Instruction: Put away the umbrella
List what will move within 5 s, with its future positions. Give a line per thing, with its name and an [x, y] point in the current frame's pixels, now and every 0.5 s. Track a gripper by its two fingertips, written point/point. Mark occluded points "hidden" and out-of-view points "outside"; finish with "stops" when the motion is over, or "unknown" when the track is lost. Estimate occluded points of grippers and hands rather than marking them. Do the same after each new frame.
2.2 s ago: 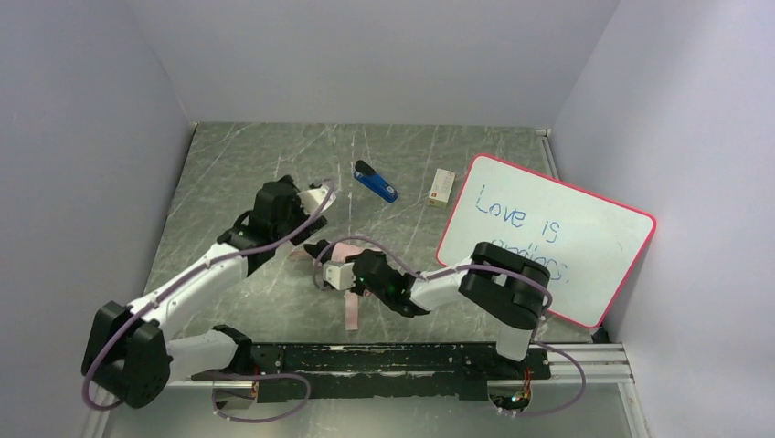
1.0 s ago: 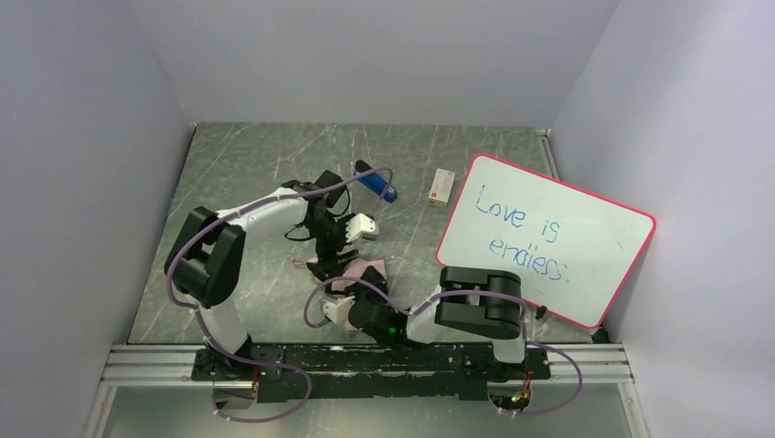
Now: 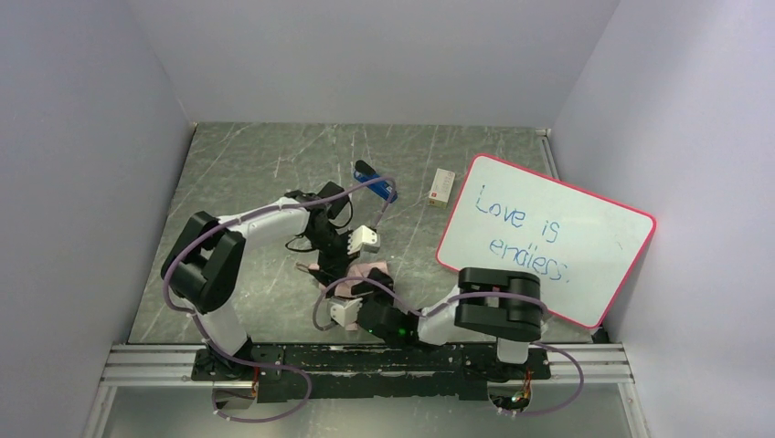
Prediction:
robot's left gripper: [344, 280]/[344, 281] [350, 282]/[350, 284] [350, 280]/[350, 282] [340, 261]/[341, 263] [337, 258]/[337, 259] [335, 260]/[335, 260] [335, 260]/[335, 260] [335, 260]/[335, 260] [334, 260]/[334, 260] [334, 260]/[334, 260] [334, 243]/[335, 258]
robot's right gripper: [370, 284]/[372, 270] [379, 287]/[394, 267] [386, 275]/[403, 259] [394, 248]/[414, 235] [392, 259]/[409, 244] [390, 270]/[407, 253] [378, 267]/[394, 246] [371, 269]/[381, 244] [364, 268]/[371, 245] [365, 268]/[368, 254] [364, 264]/[366, 259]

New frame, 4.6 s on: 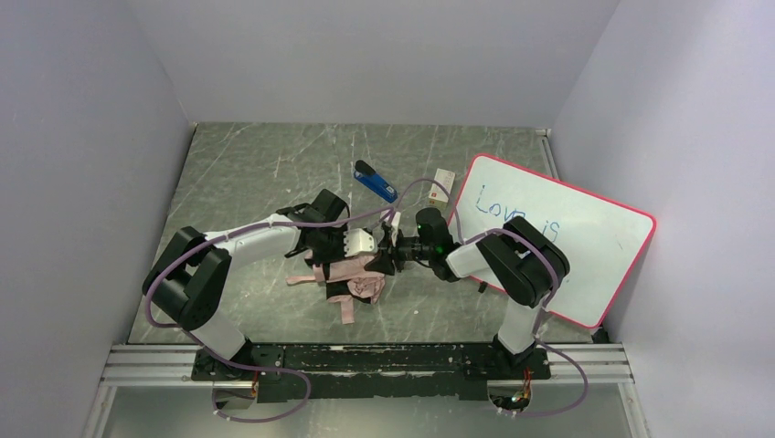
pink folding umbrella: [352, 276] [349, 270] [342, 265] [335, 265] [332, 266] stops
robot's left gripper: [335, 259]/[335, 260] [331, 239]/[333, 258] [304, 212]/[311, 233] [287, 213]/[300, 228] [289, 217]/[303, 227] [280, 229]/[295, 233] [288, 244]/[297, 241] [289, 244]/[298, 241] [295, 241]/[298, 241] [301, 228]/[301, 228] [335, 238]/[335, 238]
robot's right gripper: [365, 265]/[368, 257] [364, 263]/[365, 257] [360, 264]/[362, 258] [355, 269]/[357, 262] [349, 275]/[351, 268] stops

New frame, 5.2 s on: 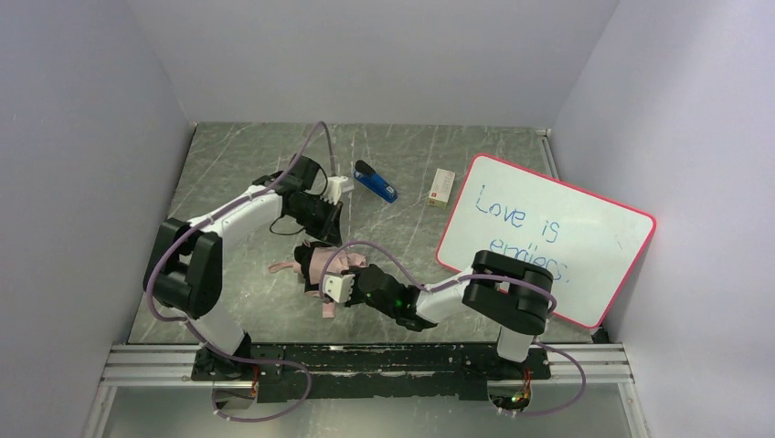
robot's left gripper: [342, 245]/[343, 245] [341, 261]/[341, 261] [344, 268]/[344, 269] [342, 270]/[343, 277] [333, 217]/[334, 223] [296, 186]/[310, 213] [309, 221]/[307, 255] [331, 244]/[320, 275] [330, 256]/[321, 286] [328, 263]/[322, 290] [326, 271]/[324, 284]

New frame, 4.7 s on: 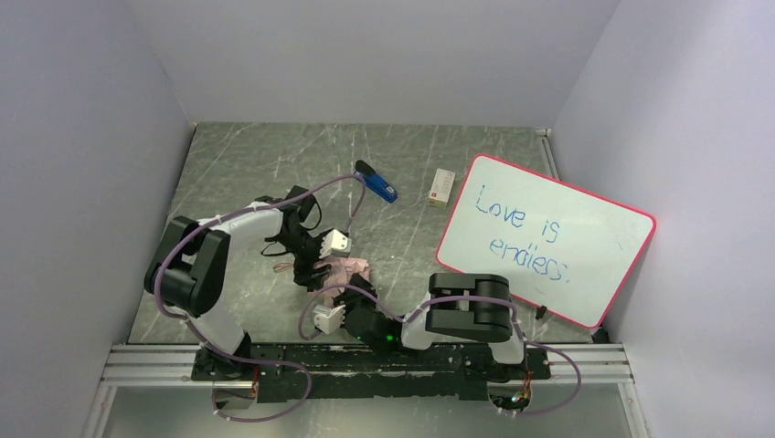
pink folding umbrella: [333, 273] [333, 273] [333, 268] [331, 260] stops
robot's left gripper: [327, 266]/[322, 289] [326, 271]/[324, 284] [323, 269]/[322, 283] [321, 260]/[325, 272] stops
robot's right gripper: [353, 281]/[353, 275] [358, 287]/[359, 274] [356, 295]/[372, 277] [334, 307]/[356, 293] [335, 300]/[357, 290] [333, 294]/[355, 286] [335, 294]/[351, 288] [340, 287]/[348, 284] [347, 279]/[348, 279] [364, 272]/[364, 271] [367, 293]/[367, 293]

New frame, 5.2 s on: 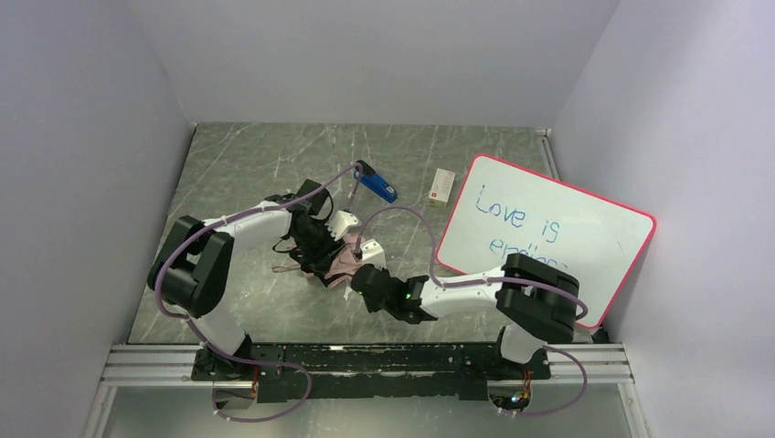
robot's left gripper: [320, 259]/[326, 270] [315, 251]/[321, 262] [313, 247]/[319, 259] [315, 249]/[320, 262] [324, 249]/[326, 262] [328, 247]/[328, 260] [329, 247]/[330, 259] [329, 248]/[330, 260] [330, 248]/[330, 261] [334, 237]/[340, 264] [263, 208]/[287, 228]
robot's right gripper: [367, 295]/[368, 295] [374, 311]/[374, 311] [387, 311]/[400, 304] [396, 252]/[420, 248] [421, 192]/[447, 191] [380, 211]/[392, 192] [359, 245]/[355, 220] [356, 260]/[350, 238] [354, 250]/[353, 248] stops

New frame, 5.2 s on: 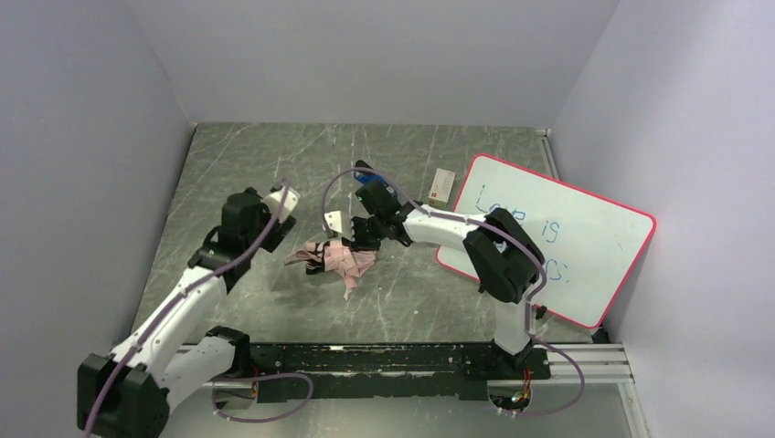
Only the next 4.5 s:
robot's left gripper: [248, 208]/[274, 226] [278, 201]/[299, 223] [308, 232]/[310, 253] [328, 235]/[325, 261] [329, 248]/[326, 269] [329, 257]/[328, 265] stops
robot's right gripper: [353, 249]/[353, 246] [354, 252]/[354, 249] [355, 254]/[355, 251] [355, 254]/[355, 252] [355, 255]/[355, 252] [355, 255]/[355, 252] [358, 260]/[364, 240] [365, 271]/[382, 260] [363, 281]/[375, 286] [359, 277]/[366, 285]

